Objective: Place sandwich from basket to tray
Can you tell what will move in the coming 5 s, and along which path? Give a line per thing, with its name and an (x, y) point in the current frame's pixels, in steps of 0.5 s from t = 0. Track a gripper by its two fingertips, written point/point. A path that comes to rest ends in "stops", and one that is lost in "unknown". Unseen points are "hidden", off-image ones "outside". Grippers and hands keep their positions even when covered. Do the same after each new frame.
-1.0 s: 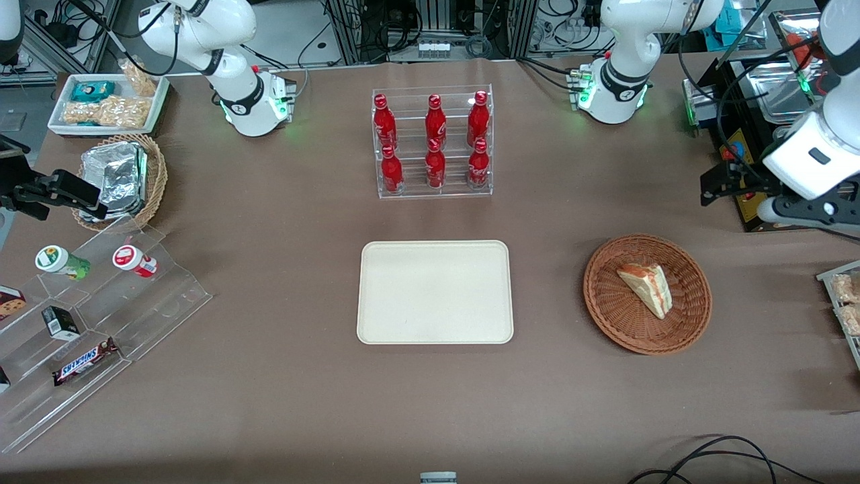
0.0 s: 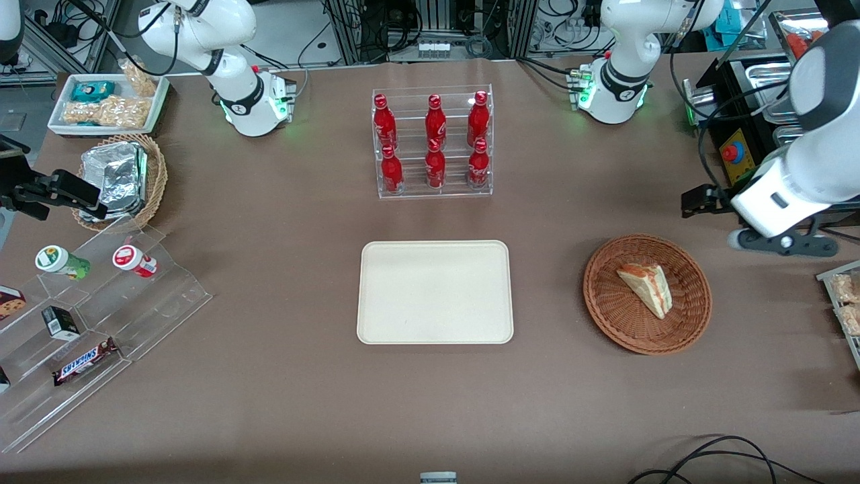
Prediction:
triangular sandwich: (648, 288) (648, 288) (649, 287) (649, 286) (645, 285) (585, 288) (493, 294) (445, 288) (429, 289) stops
gripper: (684, 214)/(736, 219) (647, 256)/(688, 250) (647, 286)/(671, 258) (638, 288)/(656, 263) (649, 276)/(654, 269) (598, 274)/(602, 269) (488, 275)/(494, 273) (430, 265)/(436, 264) (429, 273)/(434, 272) (427, 276)/(435, 275) (421, 263)/(457, 254)

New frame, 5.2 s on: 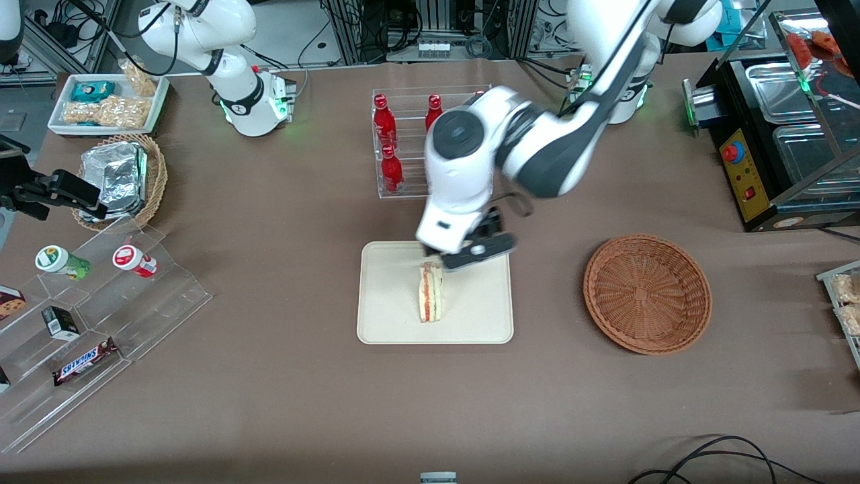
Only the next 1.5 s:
gripper: (444, 257)/(485, 242) (550, 270)/(591, 250) (632, 254)/(675, 235) (680, 217)/(728, 210)

